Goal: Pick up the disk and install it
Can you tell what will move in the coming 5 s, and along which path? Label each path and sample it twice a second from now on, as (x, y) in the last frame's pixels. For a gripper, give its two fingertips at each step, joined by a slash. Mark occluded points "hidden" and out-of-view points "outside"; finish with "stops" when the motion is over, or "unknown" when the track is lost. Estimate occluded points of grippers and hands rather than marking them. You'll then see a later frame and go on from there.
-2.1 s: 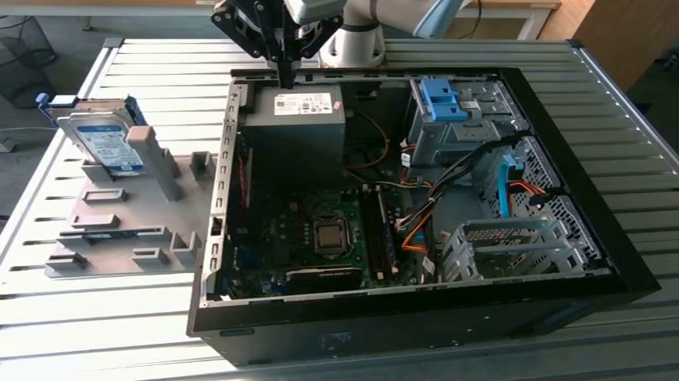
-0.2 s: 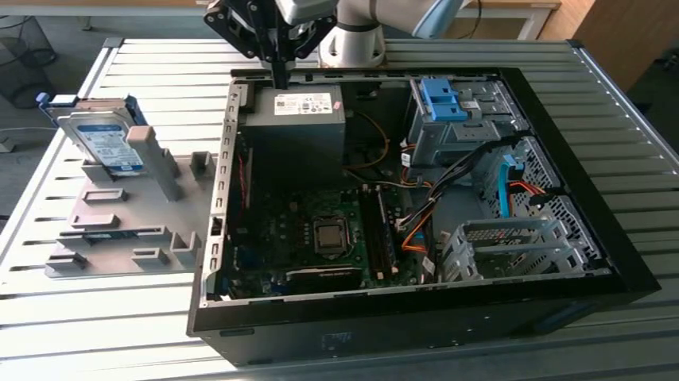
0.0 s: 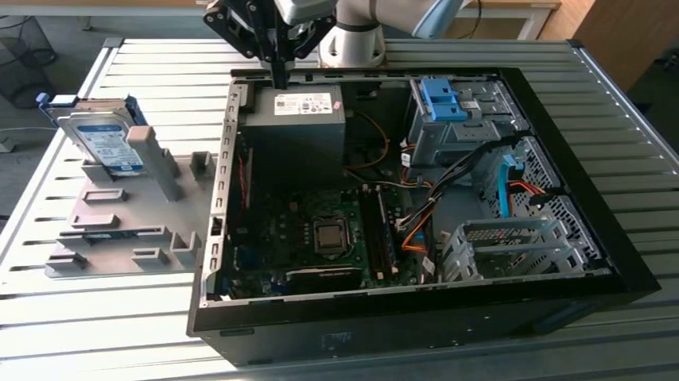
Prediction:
gripper: (283, 86)/(282, 86) (282, 86)/(281, 86) (280, 86)/(279, 86) (279, 86)/(278, 86) (277, 86)/(277, 86) (276, 86)/(275, 86) (274, 87)/(273, 87) (271, 87)/(270, 87) (267, 87)/(266, 87) (263, 87)/(263, 87) (261, 87)/(260, 87)

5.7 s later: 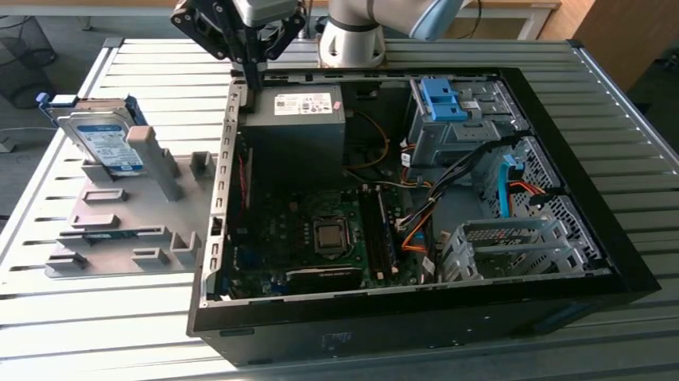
gripper: (257, 88)/(257, 88) (255, 88)/(255, 88) (253, 88)/(252, 88) (251, 88)/(250, 88) (249, 88)/(248, 88) (246, 88)/(246, 88) (244, 89)/(243, 89) (242, 89)/(241, 89) (240, 89)/(239, 89) stops

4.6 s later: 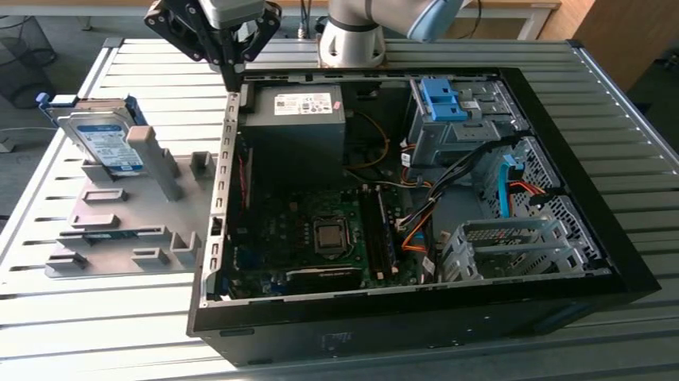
gripper: (237, 89)/(236, 89) (235, 89)/(234, 89) (232, 89)/(232, 89) (230, 90)/(229, 90) (227, 90)/(227, 90) (225, 90)/(224, 90) (222, 90)/(222, 90) (218, 90)/(218, 90) (214, 90)/(213, 90) (213, 87)/(212, 87) (213, 85)/(212, 85)

